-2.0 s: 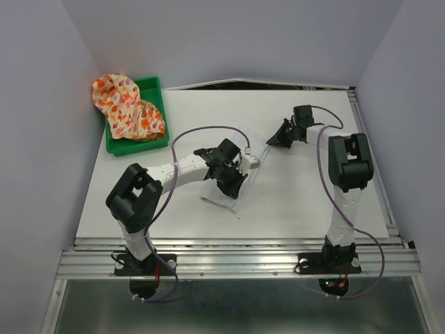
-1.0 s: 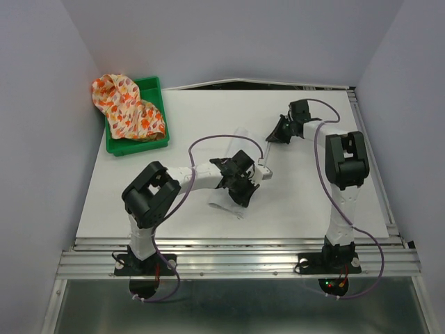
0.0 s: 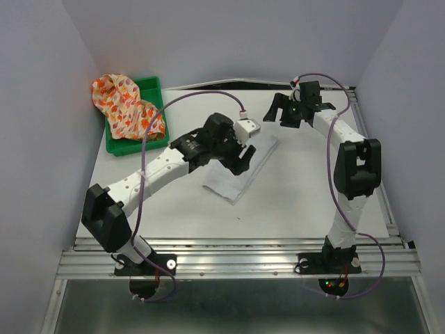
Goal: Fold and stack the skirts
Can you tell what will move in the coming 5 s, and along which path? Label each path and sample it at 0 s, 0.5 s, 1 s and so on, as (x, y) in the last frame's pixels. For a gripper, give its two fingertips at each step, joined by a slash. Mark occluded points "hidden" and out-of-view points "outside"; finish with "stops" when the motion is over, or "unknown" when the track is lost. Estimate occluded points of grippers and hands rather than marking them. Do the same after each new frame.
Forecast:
white skirt: (242, 165) (242, 165) (242, 165) (241, 165) (238, 166) (238, 166) (238, 166) (237, 175) (239, 184) (240, 189) (241, 190)
robot's left gripper: (237, 155)/(249, 168) (213, 178)/(216, 180) (215, 186)/(223, 193) (211, 181)/(214, 197) (219, 183)/(218, 198) (221, 192)/(220, 201) (222, 192)/(222, 192) (224, 209)/(224, 209) (230, 210)/(230, 210) (236, 197)/(236, 197) (240, 180)/(240, 180)
robot's right gripper: (263, 120)/(279, 124) (230, 161)/(240, 164) (234, 160)/(243, 160) (236, 165)/(240, 165) (238, 184)/(241, 184) (238, 184)/(240, 184) (237, 184)/(240, 185) (237, 152)/(247, 152) (243, 150)/(250, 150) (240, 170)/(243, 170) (237, 175)/(240, 175)

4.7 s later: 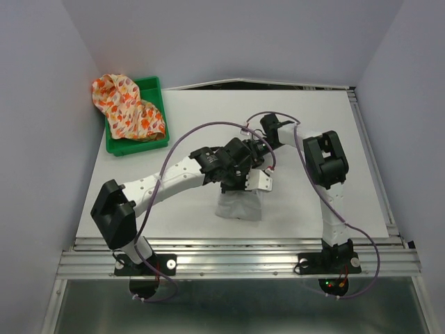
white skirt: (241, 191) (241, 189) (242, 187) (238, 182) (236, 185) (236, 186) (236, 186) (237, 184) (245, 166) (252, 148) (255, 145)
robot's left gripper: (239, 188)/(239, 188) (241, 174)/(241, 174) (242, 169)/(242, 169) (237, 162)/(237, 164) (241, 161)/(241, 173) (226, 131)/(236, 152) (188, 117)/(207, 127) (185, 136)/(203, 145) (182, 137)/(200, 145) (169, 128)/(191, 134) (164, 128)/(186, 134)
robot's right gripper: (239, 173)/(242, 173) (236, 176)/(239, 176) (236, 176)/(239, 176) (233, 163)/(243, 163) (245, 147)/(257, 149) (266, 129)/(277, 132) (233, 164)/(237, 171) (228, 161)/(229, 169) (242, 133)/(250, 137) (244, 133)/(259, 134) (245, 156)/(260, 155)

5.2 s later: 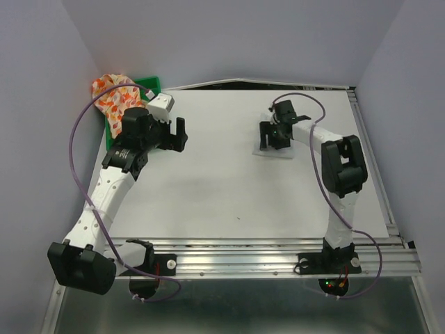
white skirt: (274, 136) (301, 129) (328, 122) stops
orange floral skirt: (127, 110) (127, 110) (127, 110) (127, 110) (127, 110) (127, 110) (133, 102) (141, 92) (182, 115) (219, 143) (241, 161)
robot's left gripper: (165, 130)/(187, 136) (170, 135)/(190, 143) (169, 134)/(190, 142) (153, 103)/(176, 108) (119, 110)/(140, 109) (132, 123)/(144, 122) (140, 112)/(140, 112) (132, 57)/(132, 57) (187, 46)/(187, 46) (233, 128)/(233, 128) (241, 126)/(242, 126)
robot's right gripper: (263, 149)/(278, 148) (313, 140)/(327, 136) (321, 136)/(338, 132) (340, 91)/(364, 86) (316, 141)/(335, 141) (314, 154)/(333, 154) (314, 153)/(332, 154) (310, 151)/(328, 153) (308, 148)/(324, 150) (307, 152)/(322, 153) (284, 175)/(298, 171)

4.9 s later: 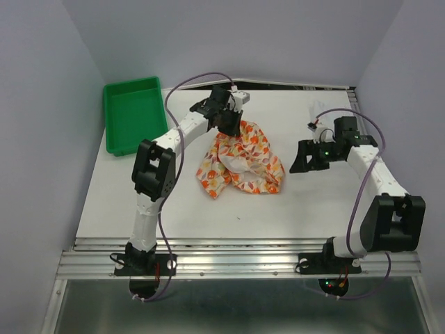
orange floral skirt: (241, 161) (242, 160) (243, 159) (243, 159) (243, 158) (238, 154) (231, 149) (235, 154) stops
robot's left gripper: (239, 134)/(239, 134) (214, 126)/(221, 129) (218, 173)/(221, 174) (227, 174)/(231, 175) (227, 170)/(234, 170) (219, 157)/(219, 157) (210, 145)/(210, 145) (203, 165)/(206, 167) (201, 162)/(208, 164) (208, 154)/(215, 158) (213, 160)/(213, 160)
robot's right gripper: (290, 171)/(305, 169) (268, 174)/(281, 166) (260, 172)/(268, 166) (263, 164)/(265, 163) (264, 163)/(264, 163) (277, 150)/(277, 150) (282, 140)/(282, 140) (285, 161)/(286, 161) (290, 164)/(290, 164) (291, 164)/(291, 164) (282, 167)/(295, 162)

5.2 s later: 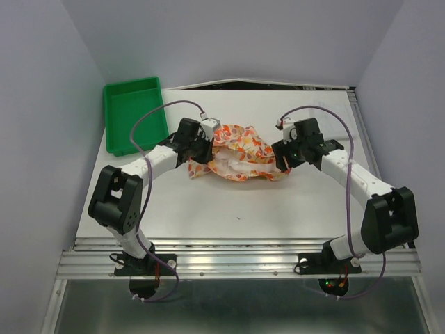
orange floral skirt: (238, 154) (237, 155) (237, 155) (237, 156) (240, 154) (237, 127) (237, 109) (240, 111) (239, 154) (236, 196) (237, 183)
robot's left gripper: (212, 158)/(212, 158) (211, 158)/(212, 158) (209, 159)/(212, 161) (207, 168)/(213, 170) (205, 169)/(205, 169) (198, 112)/(198, 112) (183, 67)/(184, 67) (176, 80)/(176, 80) (164, 131)/(164, 131) (182, 154)/(182, 154) (192, 122)/(196, 124)
robot's right gripper: (276, 166)/(290, 158) (269, 167)/(281, 155) (269, 160)/(279, 145) (265, 155)/(265, 155) (272, 147)/(272, 147) (296, 103)/(296, 103) (308, 51)/(308, 51) (314, 71)/(314, 71) (326, 112)/(326, 112) (301, 153)/(301, 153) (283, 132)/(297, 120)

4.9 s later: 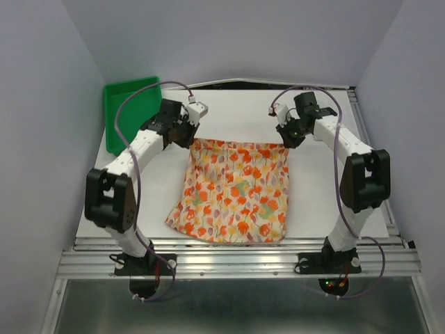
orange floral skirt: (233, 193) (246, 158) (248, 151) (244, 162) (243, 164) (243, 164) (239, 167) (236, 169) (236, 162) (235, 155) (233, 152)
robot's left gripper: (192, 142)/(192, 142) (180, 107)/(195, 112) (185, 143)/(192, 146) (197, 153)/(200, 155) (204, 121)/(208, 122) (194, 117)/(206, 123) (200, 153)/(209, 159) (215, 156)/(216, 157) (217, 130)/(226, 136) (200, 137)/(208, 142) (201, 169)/(203, 171)
robot's right gripper: (289, 146)/(289, 145) (288, 114)/(305, 103) (289, 133)/(298, 127) (290, 168)/(292, 167) (254, 181)/(258, 178) (283, 155)/(292, 153) (293, 172)/(296, 171) (275, 194)/(275, 194) (252, 167)/(261, 167) (275, 127)/(286, 126) (283, 154)/(287, 154)

